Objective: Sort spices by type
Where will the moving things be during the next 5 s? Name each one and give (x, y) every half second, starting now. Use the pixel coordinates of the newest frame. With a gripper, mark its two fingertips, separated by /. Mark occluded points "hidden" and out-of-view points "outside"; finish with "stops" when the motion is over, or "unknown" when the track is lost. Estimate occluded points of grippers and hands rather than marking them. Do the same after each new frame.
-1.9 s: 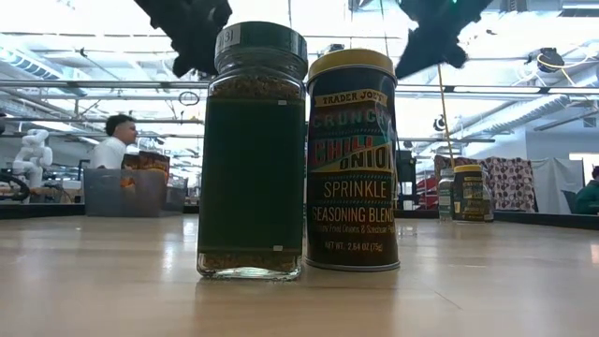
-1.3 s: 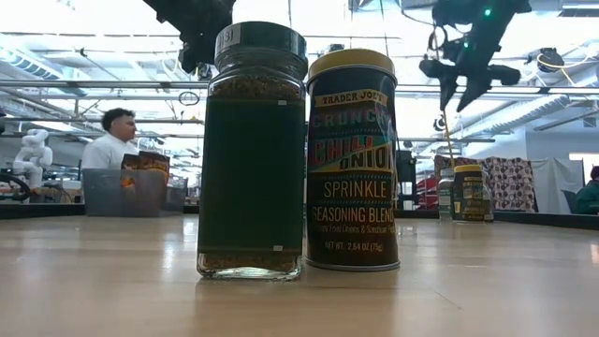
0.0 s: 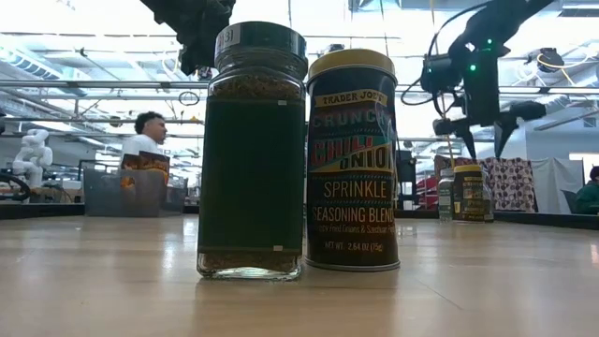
orange and brown spice packet: (475, 194) (475, 194) (475, 187) (475, 180) (475, 176) hidden hidden hidden hidden hidden hidden
robot's left gripper: (243, 73)/(248, 63) (244, 73)/(248, 63) (245, 72)/(249, 62) (245, 72)/(249, 62) (244, 74)/(249, 65) (248, 71)/(253, 62) (225, 77)/(229, 68) (204, 66)/(208, 57) stops
robot's right gripper: (477, 161)/(497, 158) (473, 180)/(494, 181) (477, 180)/(485, 180) (480, 174)/(480, 174) (467, 127)/(467, 127) (415, 68)/(415, 68) (329, 46)/(329, 46) (250, 88)/(250, 88) (230, 143)/(230, 143) (229, 144)/(233, 146) (234, 114)/(243, 121)

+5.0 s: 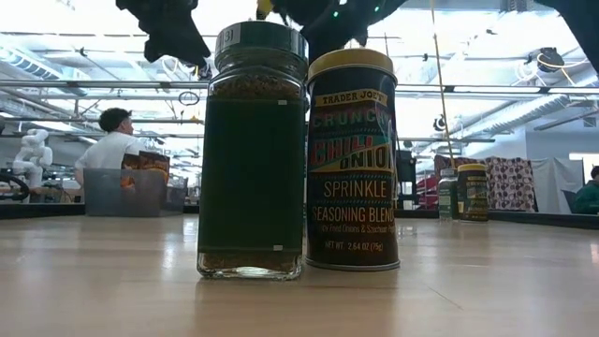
orange and brown spice packet: hidden hidden hidden hidden (207, 193) (203, 159) (174, 121) (139, 112) (117, 133) (120, 151) (118, 164)
robot's left gripper: (206, 65)/(209, 56) (240, 74)/(236, 64) (244, 128)/(238, 126) (228, 147)/(220, 146) (222, 168)/(217, 168) (210, 143)/(210, 143) (179, 100)/(179, 100) (139, 100)/(139, 100) (125, 120)/(125, 120) (126, 139)/(126, 139) (119, 157)/(119, 157)
robot's right gripper: (234, 114)/(243, 121) (300, 50)/(305, 61) (327, 50)/(332, 62) (328, 51)/(332, 62) (332, 53)/(336, 65) (335, 55)/(338, 66) (336, 57)/(339, 67) (342, 60)/(342, 69) (351, 65)/(349, 73) stops

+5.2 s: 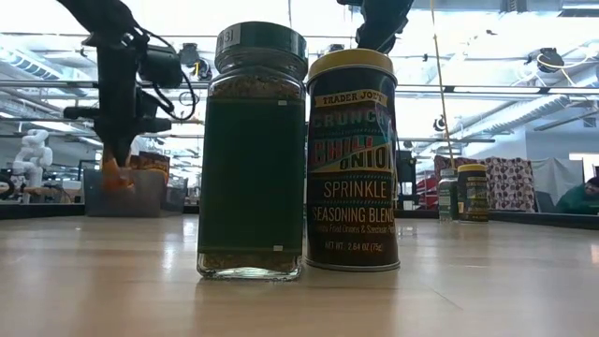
robot's left gripper: (121, 164)/(121, 164) (114, 167)/(123, 169) (114, 152)/(129, 155) (135, 110)/(149, 110) (211, 64)/(221, 56) (230, 41)/(234, 31) (237, 21)/(237, 9) (238, 20)/(238, 8) (246, 10)/outside (246, 10)/outside (251, 3)/outside
robot's right gripper: (356, 65)/(354, 73) (356, 65)/(354, 73) (357, 66)/(355, 74) (358, 55)/(355, 64) (390, 7)/(388, 26) outside outside outside outside outside outside

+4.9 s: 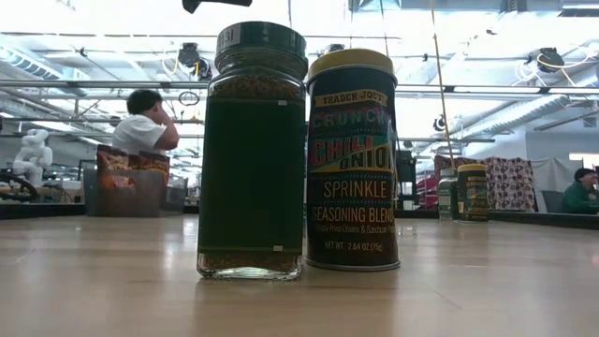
brown and white spice packet: hidden hidden hidden hidden hidden hidden hidden (505, 57) (453, 128) (401, 198) (384, 222)
robot's left gripper: (251, 3)/outside (251, 4)/outside (250, 5)/outside (250, 5)/outside (250, 7)/outside (250, 7)/outside (248, 14)/(252, 2) outside outside (307, 34)/(311, 17) (301, 59)/(306, 45)
robot's right gripper: outside outside outside outside outside outside outside (514, 38)/(514, 38) (399, 54)/(399, 54) (379, 69)/(379, 69) (384, 137)/(384, 137)

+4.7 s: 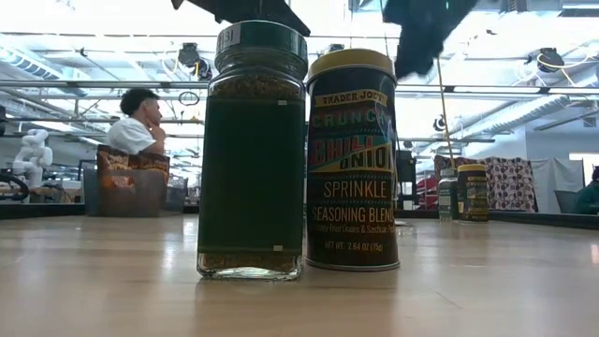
brown and white spice packet: (384, 222) (384, 222) (384, 222) hidden hidden hidden (316, 67) hidden hidden hidden hidden
robot's left gripper: (304, 49)/(309, 34) (301, 60)/(306, 45) (301, 68)/(306, 54) (299, 70)/(305, 56) (299, 71)/(304, 57) (299, 68)/(305, 49) (315, 73)/(321, 52) (314, 94)/(322, 73) (317, 88)/(324, 66) (320, 80)/(322, 74) (319, 80)/(320, 79)
robot's right gripper: (384, 88)/(384, 88) (390, 159)/(389, 161) (390, 199)/(384, 200) (388, 232)/(382, 231) (393, 224)/(393, 224) (377, 135)/(377, 135) (334, 82)/(334, 82) (331, 85)/(331, 85) (331, 85)/(331, 85) (331, 85)/(331, 85) (335, 74)/(331, 70)

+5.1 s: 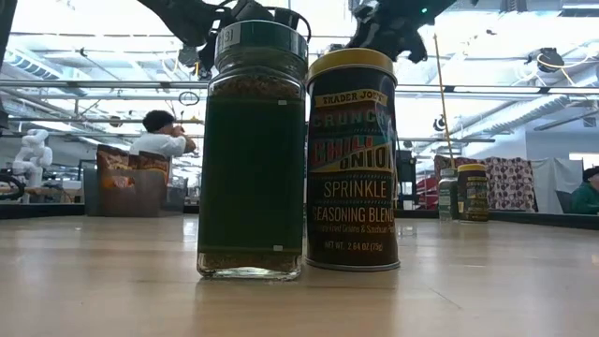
brown and white spice packet: hidden (295, 56) (274, 12) (273, 1) hidden hidden hidden (294, 11) (308, 25) (331, 47) (325, 52)
robot's left gripper: (317, 82)/(318, 81) (290, 34)/(290, 33) outside outside outside outside outside outside outside (300, 25)/outside (302, 47)/(313, 26)
robot's right gripper: (343, 69)/(338, 64) (365, 46)/(361, 57) outside/(311, 0) outside outside outside outside outside (310, 42)/(310, 42) (341, 58)/(341, 58) (334, 66)/(334, 66)

